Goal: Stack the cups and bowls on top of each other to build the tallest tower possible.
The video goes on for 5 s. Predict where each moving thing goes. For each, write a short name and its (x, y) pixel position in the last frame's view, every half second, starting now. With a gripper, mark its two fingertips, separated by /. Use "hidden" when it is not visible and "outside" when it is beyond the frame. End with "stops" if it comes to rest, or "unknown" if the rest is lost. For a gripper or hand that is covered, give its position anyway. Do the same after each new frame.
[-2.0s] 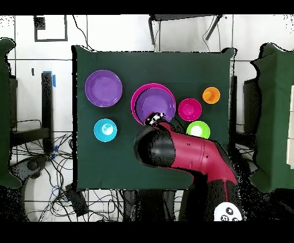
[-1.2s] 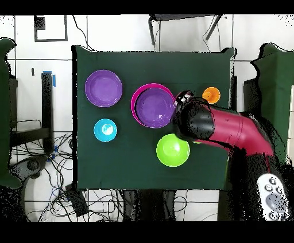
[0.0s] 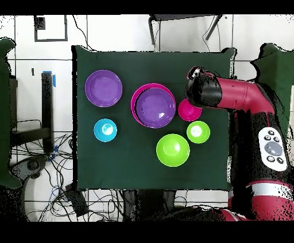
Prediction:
gripper: (199, 71)/(207, 77) (205, 68)/(213, 73) (210, 70)/(218, 76) (213, 74)/(221, 79) (209, 81)/(217, 87) (199, 87)/(206, 93) (187, 90)/(193, 95) (182, 88)/(190, 93) (186, 86)/(193, 90) (189, 78)/(197, 82) (194, 80)/(203, 84)

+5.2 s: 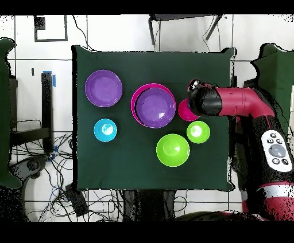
orange cup: hidden hidden (211, 95) (211, 95) (211, 95) (211, 95) (211, 96) (207, 97) (204, 98) (209, 102) (210, 106)
gripper: (199, 83)/(207, 87) (206, 86)/(215, 91) (212, 90)/(220, 94) (209, 93)/(216, 97) (205, 95)/(212, 100) (202, 93)/(210, 97) (197, 92)/(204, 96) (192, 94)/(200, 98) (192, 97)/(199, 101) (195, 100)/(203, 103) (200, 103)/(208, 105)

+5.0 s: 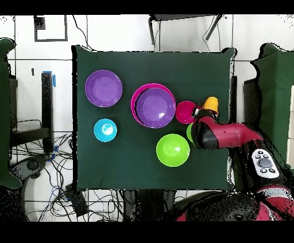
orange cup: (210, 106) (212, 106) (213, 104) (216, 107) (220, 116) hidden (209, 121) (204, 106) hidden (154, 91) hidden
gripper: (200, 103)/(208, 105) (202, 104)/(210, 106) (202, 101)/(210, 102) (208, 102)/(208, 102) (216, 117)/(216, 117) (208, 128)/(208, 128) (205, 112)/(205, 112) (187, 93)/(187, 93) (161, 83)/(161, 83) (144, 84)/(144, 84) (143, 92)/(143, 92)

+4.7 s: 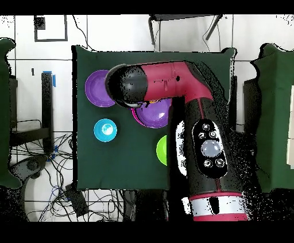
purple bowl: (156, 108) (156, 108) (156, 108) (156, 108) (156, 110) (158, 113) (158, 115) (158, 115) (158, 115) (158, 113) (158, 110)
gripper: (142, 87)/(142, 87) (146, 92)/(146, 92) (155, 91)/(155, 91) (155, 105)/(155, 105) (150, 118)/(150, 118) (152, 117)/(152, 117) (154, 119)/(154, 119) (153, 119)/(153, 119) (150, 111)/(150, 111) (150, 100)/(150, 100) (153, 95)/(153, 95)

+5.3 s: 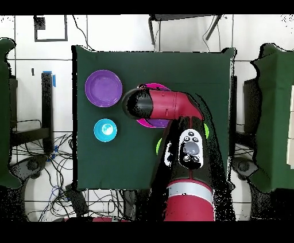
purple bowl: (159, 108) (158, 107) (159, 99) (160, 97) (160, 97) (159, 98) (157, 101) stops
gripper: (153, 93)/(153, 93) (151, 92)/(151, 92) (142, 91)/(142, 91) (141, 90)/(141, 90) (145, 92)/(145, 92) (145, 101)/(145, 101) (144, 108)/(144, 108) (144, 110)/(144, 110) (146, 109)/(146, 109) (151, 101)/(151, 101) (153, 94)/(153, 94)

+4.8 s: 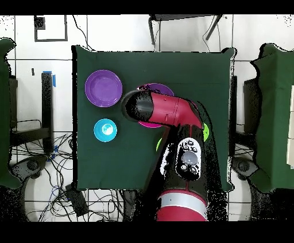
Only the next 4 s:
gripper: (153, 95)/(153, 95) (153, 94)/(153, 94) (153, 94)/(153, 94) (153, 94)/(153, 94) (153, 94)/(153, 94) (152, 96)/(152, 96) (152, 97)/(152, 97) (151, 96)/(153, 99) (149, 94)/(156, 100)

